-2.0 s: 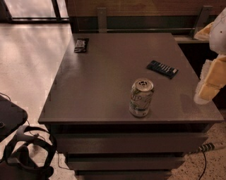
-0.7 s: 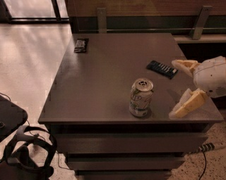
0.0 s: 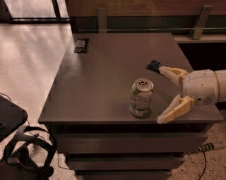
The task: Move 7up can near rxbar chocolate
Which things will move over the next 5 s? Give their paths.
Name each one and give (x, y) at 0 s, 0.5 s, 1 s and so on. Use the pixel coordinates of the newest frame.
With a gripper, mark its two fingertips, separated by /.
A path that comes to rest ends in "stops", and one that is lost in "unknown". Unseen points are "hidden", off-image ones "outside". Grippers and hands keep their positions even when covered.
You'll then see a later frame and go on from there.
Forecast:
7up can: (141, 98) (141, 98) (141, 98) (141, 97) (140, 95) (141, 90) (143, 78) (137, 45) (128, 28) (120, 23) (119, 24)
robot gripper: (159, 121)/(160, 69) (153, 121)/(154, 70) (145, 115)/(147, 73) (139, 107)/(141, 77) (136, 101)/(138, 79) (136, 96)/(139, 75) (138, 82)/(141, 63) (132, 47)/(135, 33) (123, 28)/(126, 17) (115, 24)/(119, 14) (113, 24)/(117, 14)

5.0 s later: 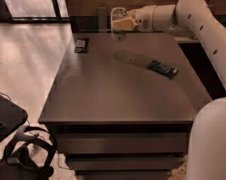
7up can: (119, 24) (113, 28) (108, 32) (103, 33) (97, 34) (94, 37) (94, 38) stops
robot gripper: (113, 24)/(117, 14) (107, 28)/(111, 19) (101, 32)/(106, 23) (96, 34)/(100, 25) (90, 34)/(94, 26) (87, 37)/(92, 29) (87, 37)/(91, 29) (86, 37)/(90, 29) (84, 39)/(90, 28) (82, 44)/(91, 28) (85, 43)/(95, 27)

